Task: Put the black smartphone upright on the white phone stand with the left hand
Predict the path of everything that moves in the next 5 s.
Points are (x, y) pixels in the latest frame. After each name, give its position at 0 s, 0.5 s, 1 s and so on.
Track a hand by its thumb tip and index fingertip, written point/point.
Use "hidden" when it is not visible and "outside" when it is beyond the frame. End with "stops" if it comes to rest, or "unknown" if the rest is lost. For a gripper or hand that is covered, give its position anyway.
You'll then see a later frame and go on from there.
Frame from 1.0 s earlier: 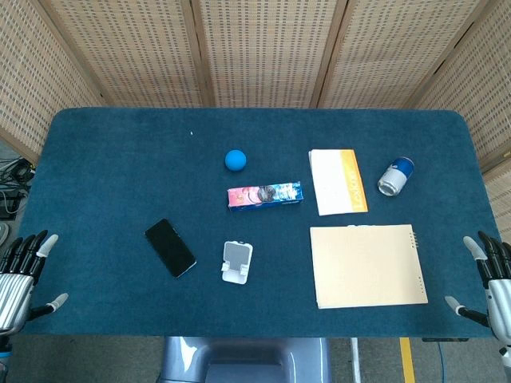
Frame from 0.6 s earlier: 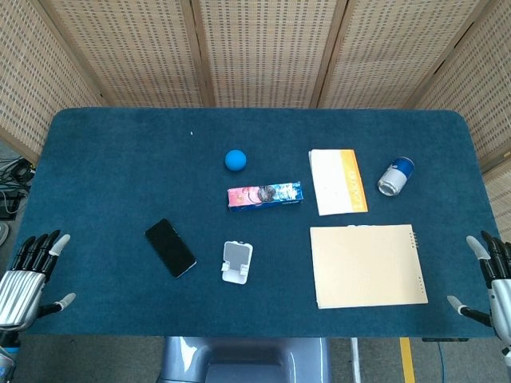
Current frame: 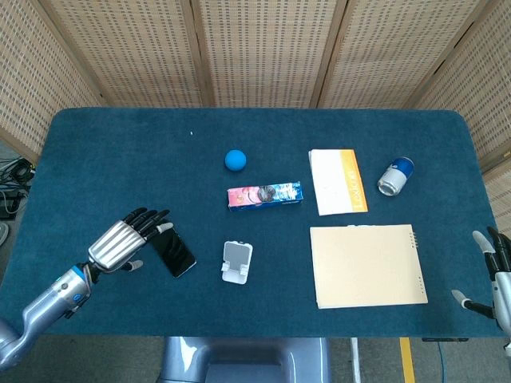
black smartphone: (170, 248) (170, 248) (170, 248) (170, 248) (168, 246) (166, 232) (184, 221) (211, 229) (232, 239) (242, 243) (240, 246)
left robot hand: (141, 263)/(172, 225) (154, 262)/(183, 238) (159, 260)/(187, 241) (163, 258)/(190, 245) (162, 256)/(188, 244) (159, 243)/(186, 233) (174, 229)/(201, 230) (196, 232)/(222, 239) (216, 239)/(241, 246) (227, 241)/(251, 249) (225, 244)/(249, 250)

